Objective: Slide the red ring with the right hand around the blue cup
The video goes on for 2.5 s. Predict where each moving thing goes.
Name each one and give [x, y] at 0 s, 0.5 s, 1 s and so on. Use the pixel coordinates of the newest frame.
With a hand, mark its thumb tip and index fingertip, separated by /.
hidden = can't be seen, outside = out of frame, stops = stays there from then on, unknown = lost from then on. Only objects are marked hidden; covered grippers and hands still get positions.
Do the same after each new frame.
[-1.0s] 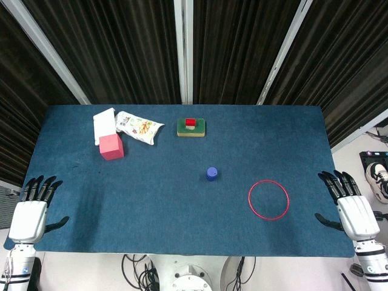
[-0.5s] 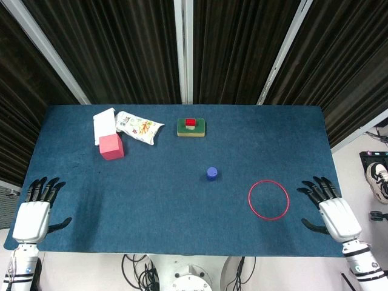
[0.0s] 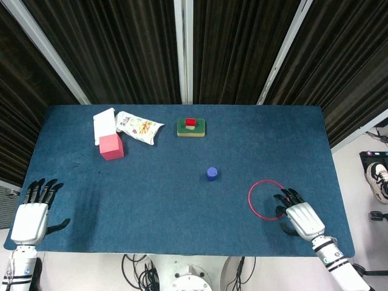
red ring: [269, 200] [269, 200] [262, 204] [252, 190] [221, 171] [209, 175]
right robot hand: [280, 224]/[274, 196] [271, 209]/[267, 196] [271, 208]/[267, 198] [264, 192]/[259, 184] [233, 171]/[229, 165] [230, 193]/[218, 161]

